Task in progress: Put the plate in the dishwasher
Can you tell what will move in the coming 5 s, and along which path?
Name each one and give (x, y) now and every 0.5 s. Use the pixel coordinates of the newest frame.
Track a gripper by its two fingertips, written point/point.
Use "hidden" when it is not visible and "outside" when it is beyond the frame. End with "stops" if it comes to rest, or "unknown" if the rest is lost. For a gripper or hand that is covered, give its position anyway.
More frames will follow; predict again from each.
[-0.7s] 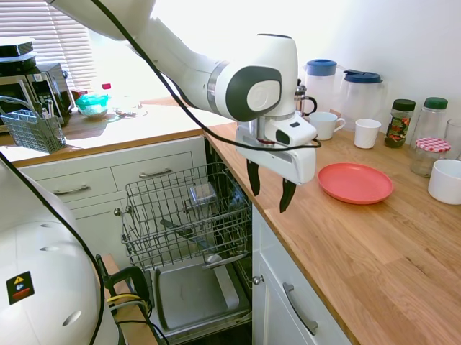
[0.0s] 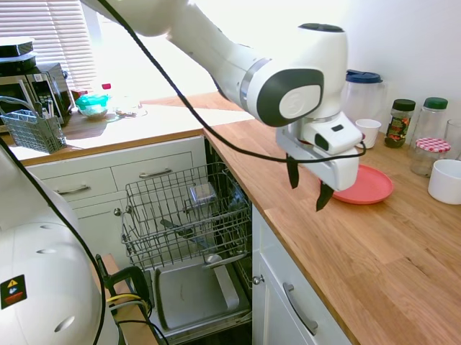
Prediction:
red plate: (355, 183) (355, 183) (355, 183) (355, 183) (355, 183) (349, 174) (336, 172) (338, 147) (291, 110) (200, 147) (167, 176)
robot gripper: (294, 188)/(317, 211) (318, 183)/(339, 207) (337, 180)/(355, 205) (340, 184)/(352, 209) (342, 184)/(349, 203) (342, 187)/(345, 197) (346, 185)/(346, 192) (352, 147)/(354, 155) (305, 97)/(309, 103) (208, 128)/(212, 131) (170, 155)/(174, 156)

